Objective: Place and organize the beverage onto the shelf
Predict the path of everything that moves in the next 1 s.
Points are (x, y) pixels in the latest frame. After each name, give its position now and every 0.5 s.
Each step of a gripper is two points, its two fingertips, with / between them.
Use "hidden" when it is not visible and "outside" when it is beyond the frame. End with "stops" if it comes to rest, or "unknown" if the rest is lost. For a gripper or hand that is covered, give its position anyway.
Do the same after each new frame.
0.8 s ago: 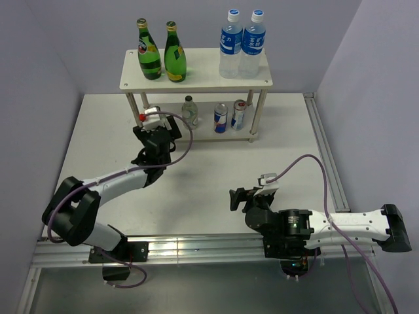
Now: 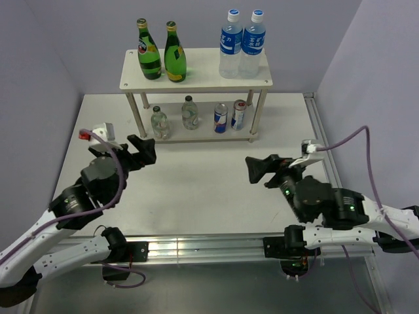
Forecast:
robot's right gripper: (245, 157)/(270, 157) (256, 155)/(282, 150) (249, 152)/(277, 145)

